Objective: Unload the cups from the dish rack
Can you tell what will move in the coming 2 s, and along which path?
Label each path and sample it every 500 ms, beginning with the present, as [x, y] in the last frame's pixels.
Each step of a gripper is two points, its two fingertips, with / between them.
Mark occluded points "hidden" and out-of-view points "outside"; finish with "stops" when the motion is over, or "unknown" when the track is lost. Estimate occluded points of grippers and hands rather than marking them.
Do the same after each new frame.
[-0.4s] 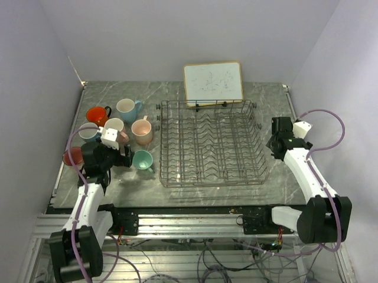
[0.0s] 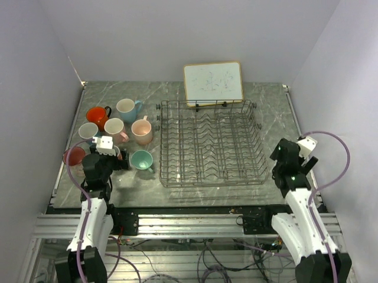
robot's right gripper: [282, 153]/[302, 165] [271, 152]/[291, 161] [263, 150]/[284, 155] [255, 152]/[276, 153] [254, 152]/[275, 153]

